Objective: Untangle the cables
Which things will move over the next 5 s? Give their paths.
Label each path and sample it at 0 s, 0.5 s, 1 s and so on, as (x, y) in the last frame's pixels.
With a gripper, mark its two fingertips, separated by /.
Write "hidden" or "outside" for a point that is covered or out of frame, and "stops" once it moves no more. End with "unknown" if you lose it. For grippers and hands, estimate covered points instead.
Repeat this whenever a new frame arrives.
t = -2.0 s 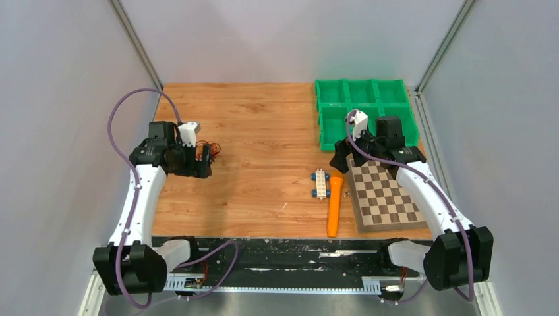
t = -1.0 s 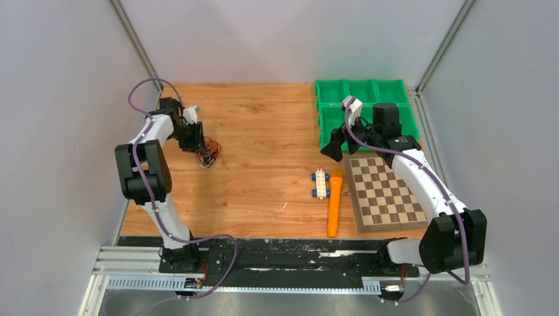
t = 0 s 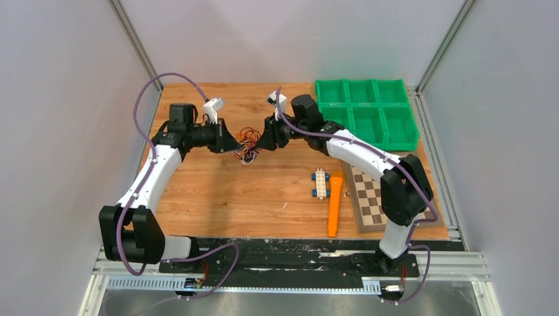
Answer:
red cable: (249, 141) (252, 143) (271, 133) (327, 92) (346, 83) (367, 79) (406, 93) (423, 101) (407, 87) (397, 89) (391, 86)
thin purple cable: (249, 154) (249, 158) (226, 163) (216, 178) (216, 180) (218, 179) (223, 173) stops
white cable: (247, 155) (246, 160) (224, 167) (222, 184) (219, 183) (219, 182) (224, 177) stops
black cable: (250, 154) (250, 158) (227, 162) (217, 177) (217, 179) (219, 178) (224, 172) stops
thin orange cable: (245, 145) (244, 149) (220, 157) (212, 170) (212, 171) (214, 170) (221, 163) stops
thin yellow cable: (242, 149) (239, 155) (215, 161) (208, 175) (208, 176) (210, 174) (218, 166) stops
robot's left gripper: (242, 146)/(242, 146) (239, 152)/(239, 152) (211, 161)/(211, 161) (206, 174)/(206, 174) (198, 186)/(198, 186) (210, 174)/(210, 174) (216, 169)/(216, 169) (219, 165)/(219, 165) stops
robot's right gripper: (256, 145)/(261, 142) (270, 140)/(271, 139) (312, 116)/(313, 116) (354, 71)/(355, 71) (385, 35)/(386, 35) (386, 33)/(387, 33) (431, 43)/(432, 43) (434, 81)/(435, 81) (415, 61)/(416, 61) (405, 57)/(405, 57) (417, 54)/(418, 54)

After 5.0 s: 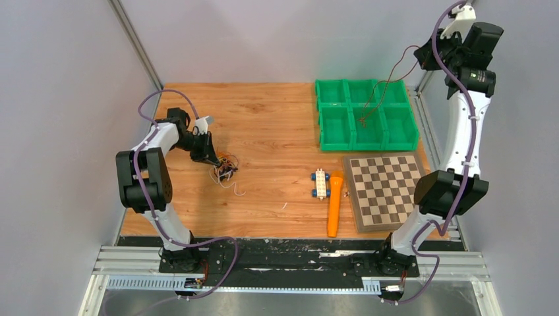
red cable: (389, 85) (415, 96) (405, 87) (374, 109) (370, 118) (368, 124) stops
thin purple cable: (224, 171) (224, 171) (224, 171) (224, 171) (224, 171) (224, 171) (224, 171) (225, 171) (242, 174) (250, 179) (249, 182)
white cable: (225, 175) (225, 175) (225, 175) (225, 175) (225, 175) (225, 175) (225, 175) (226, 176) (240, 183) (246, 188) (246, 189)
black cable: (226, 169) (226, 169) (226, 169) (226, 169) (226, 169) (226, 169) (226, 169) (227, 169) (240, 174) (247, 178) (246, 180)
thin orange cable: (224, 161) (224, 161) (224, 161) (224, 161) (224, 161) (224, 161) (224, 161) (224, 161) (240, 165) (250, 169) (251, 171)
thin yellow cable: (220, 163) (220, 163) (220, 163) (220, 163) (220, 163) (220, 163) (220, 163) (220, 163) (236, 167) (245, 172) (245, 175)
robot's left gripper: (220, 164)/(220, 164) (220, 164)/(220, 164) (220, 164)/(220, 164) (220, 164)/(220, 164) (220, 164)/(220, 164) (220, 164)/(220, 164) (221, 164)/(221, 164) (221, 165)/(221, 165) (237, 169)/(237, 169) (239, 175)/(241, 174) (233, 180)/(238, 178)
robot's right gripper: (417, 52)/(418, 52) (446, 66)/(446, 66) (433, 55)/(434, 56) (391, 81)/(392, 81) (389, 85)/(389, 85) (369, 115)/(369, 114) (363, 131)/(365, 129) (357, 120)/(376, 106) (291, 135)/(302, 124) (266, 167)/(275, 158) (259, 184)/(266, 173)

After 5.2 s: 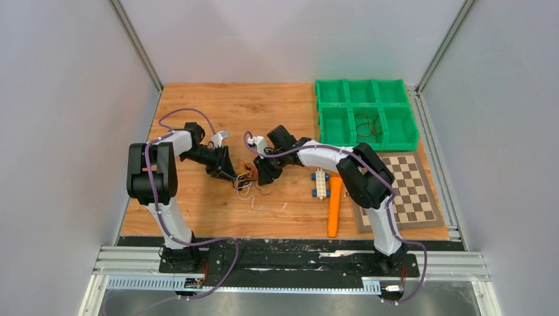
thin purple cable: (248, 182) (269, 152) (316, 88) (378, 53) (425, 38) (418, 51) (411, 63) (410, 72) (418, 73) (405, 81) (391, 87)
white cable: (246, 189) (255, 165) (260, 145) (268, 146) (253, 165) (250, 167) (247, 169) stops
black cable: (245, 180) (247, 169) (241, 166) (239, 167) (235, 168) (234, 168) stops
thin orange cable: (250, 171) (240, 163) (230, 160) (227, 161) stops
thin yellow cable: (245, 175) (232, 168) (222, 165) (219, 166) (215, 166) stops
robot's left gripper: (234, 179)/(238, 178) (226, 179)/(226, 179) (213, 180)/(213, 180) (210, 180)/(210, 180) (200, 181)/(200, 181) (201, 177)/(201, 177) stops
robot's right gripper: (260, 184)/(262, 180) (284, 139)/(285, 138) (343, 55)/(344, 55) (414, 12)/(415, 12) (442, 9)/(443, 9) (440, 15)/(441, 15) (422, 47)/(423, 47) (412, 57)/(412, 57) (434, 49)/(435, 49) (409, 60)/(410, 60) (390, 74)/(391, 73)

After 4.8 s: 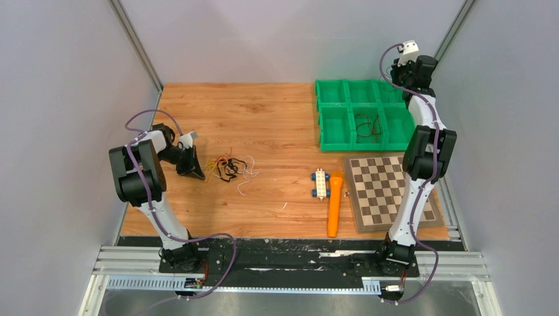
white cable: (245, 170) (245, 170) (245, 170) (253, 174) (253, 178) (259, 177) (248, 175) (247, 174) (265, 149) (308, 94) (340, 74)
black cable: (231, 168) (231, 168) (231, 168) (241, 168) (243, 168) (240, 168) (235, 169) (235, 169) (248, 161) (280, 145) (287, 143)
thin orange cable: (224, 161) (224, 161) (224, 161) (235, 160) (237, 160) (234, 160) (231, 160) (231, 160) (235, 159) (245, 156) (249, 156)
thin yellow cable: (212, 165) (212, 165) (212, 165) (230, 164) (232, 164) (226, 165) (220, 163) (220, 163) (220, 163) (220, 163) (216, 163)
robot's left gripper: (204, 177)/(204, 177) (204, 177)/(204, 177) (205, 177)/(205, 177) (232, 178)/(232, 178) (229, 179)/(229, 179) (218, 177)/(218, 177) (212, 176)/(212, 176) (214, 177)/(214, 177) (214, 177)/(214, 177) (212, 177)/(212, 177) (207, 177)/(207, 177)
robot's right gripper: (393, 72)/(393, 72) (391, 75)/(398, 73) (398, 79)/(413, 76) (308, 120)/(320, 110) (260, 179)/(273, 168) (275, 163)/(276, 163) (283, 126)/(295, 117) (244, 179)/(253, 170) (263, 156)/(263, 155) (332, 57)/(333, 57) (367, 23)/(368, 23)

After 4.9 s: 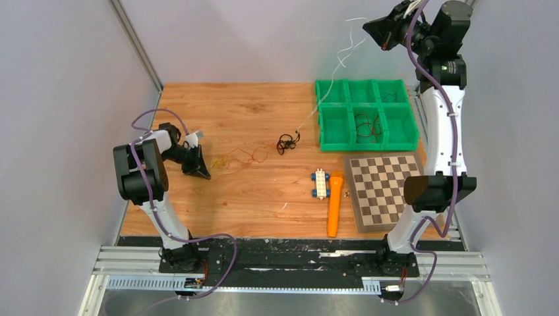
white cable: (333, 79) (387, 46) (369, 54) (370, 70) (368, 83) (363, 91) hidden (360, 95) stops
black cable: (287, 142) (286, 149) (286, 149) (286, 149) (286, 149) (286, 149) (286, 149) (286, 149) (293, 144) (288, 135) (287, 130)
thin orange cable: (250, 155) (242, 157) (242, 157) (242, 157) (242, 157) (242, 156) (243, 156) (248, 160) (263, 160) (274, 160) (278, 151)
thin yellow cable: (218, 163) (198, 163) (199, 162) (200, 162) (200, 162) (202, 162) (209, 163) (223, 166) stops
robot's left gripper: (209, 177)/(209, 177) (190, 176)/(190, 176) (193, 176)/(193, 176) (194, 176)/(194, 176) (194, 176)/(194, 176) (194, 177)/(194, 177) (203, 175)/(205, 175) (205, 154)/(216, 152) (230, 164)/(242, 165) (237, 142)/(249, 150) (272, 145)/(277, 155)
robot's right gripper: (365, 26)/(365, 25) (398, 4)/(399, 4) (391, 18)/(392, 18) (384, 47)/(385, 47) (380, 66)/(380, 66) (361, 84)/(374, 81) (280, 124)/(292, 111) (285, 154)/(292, 145) (293, 149)/(294, 149) (289, 127)/(290, 127) (284, 123)/(285, 123)

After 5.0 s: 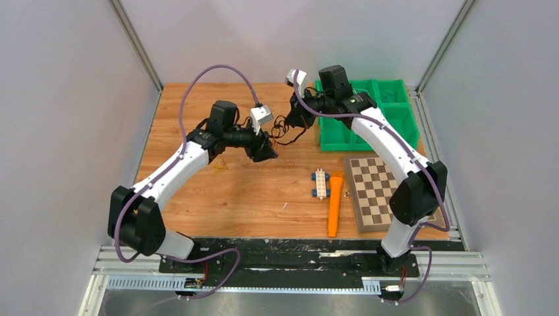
black cable: (286, 130) (316, 107) (396, 92) (402, 118) (399, 130) stops
thin orange cable: (278, 151) (254, 152) (248, 159) (249, 161) (248, 158) (255, 137) (262, 126) (275, 122) (297, 106) (320, 91) (320, 86)
robot's left gripper: (272, 145)/(277, 154) (255, 153)/(255, 153) (246, 157)/(246, 157) (247, 158)/(247, 158) (248, 153)/(248, 153) (255, 129)/(255, 129) (263, 121)/(263, 121) (235, 101)/(235, 101) (236, 118)/(236, 118) (237, 126)/(245, 128) (236, 128)/(246, 129)
robot's right gripper: (284, 123)/(285, 123) (322, 100)/(322, 99) (406, 82)/(407, 82) (408, 110)/(408, 110) (390, 118)/(409, 114) (311, 110)/(321, 91) (254, 149)/(258, 131) (269, 147)/(269, 146) (295, 99)/(295, 98) (321, 81)/(322, 81) (332, 80)/(333, 79)

